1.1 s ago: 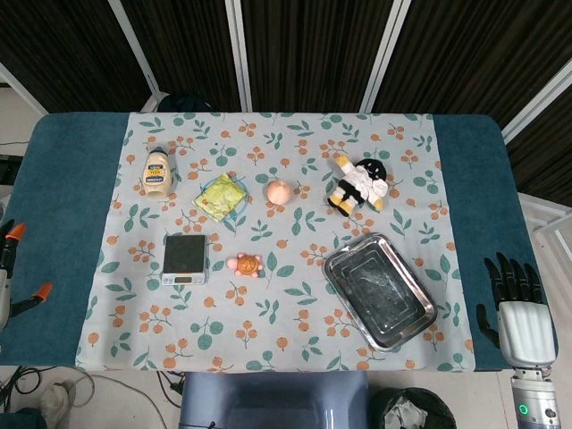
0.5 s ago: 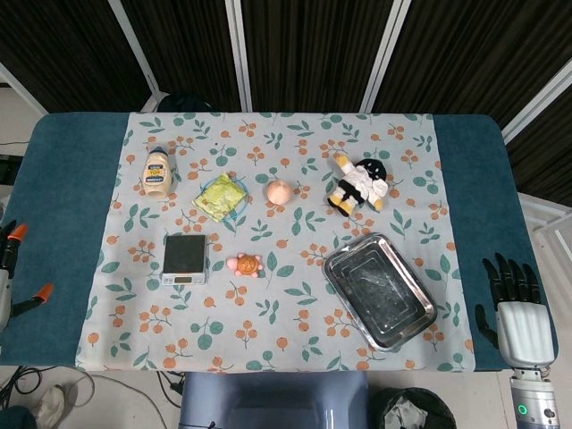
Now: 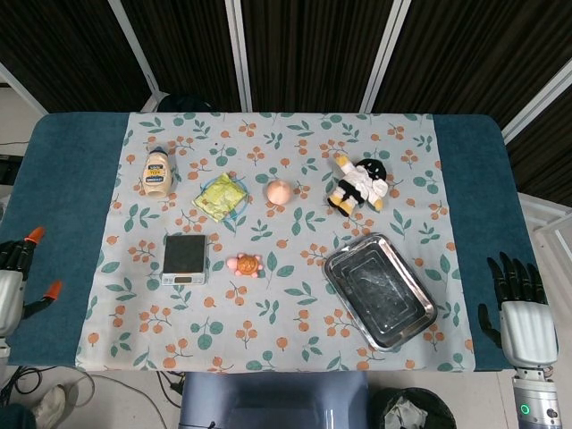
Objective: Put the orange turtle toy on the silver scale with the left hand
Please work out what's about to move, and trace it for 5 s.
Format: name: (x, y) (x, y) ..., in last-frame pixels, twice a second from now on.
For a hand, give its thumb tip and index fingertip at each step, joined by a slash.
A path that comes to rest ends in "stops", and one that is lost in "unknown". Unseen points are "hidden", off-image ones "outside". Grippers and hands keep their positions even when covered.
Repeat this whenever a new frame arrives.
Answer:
left robot hand: (59, 282)/(42, 228) (89, 289)/(103, 250) (125, 299)/(146, 268) (138, 306)/(159, 277) (141, 306)/(161, 277) stops

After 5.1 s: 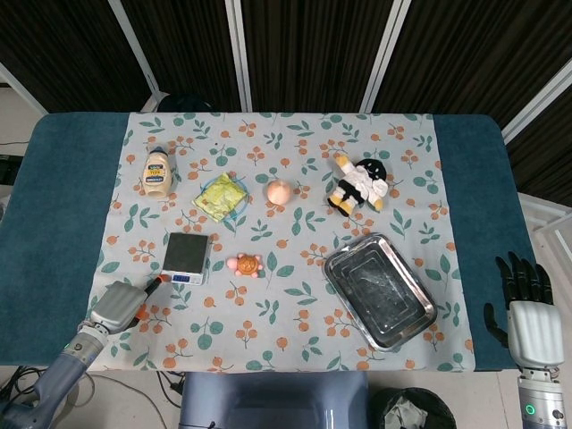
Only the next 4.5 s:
orange turtle toy: (246, 265) (246, 265) (246, 265) (246, 265) (246, 265) (246, 264) (240, 258) (193, 248) (174, 256) (179, 259)
left robot hand: (145, 305)/(165, 277) (152, 297)/(172, 256) (190, 286)/(214, 234) (224, 275)/(249, 230) (239, 274)/(262, 239) (244, 274)/(266, 242) (237, 269)/(259, 237) (191, 261)/(210, 226) (169, 268)/(188, 233) (178, 270)/(198, 231)

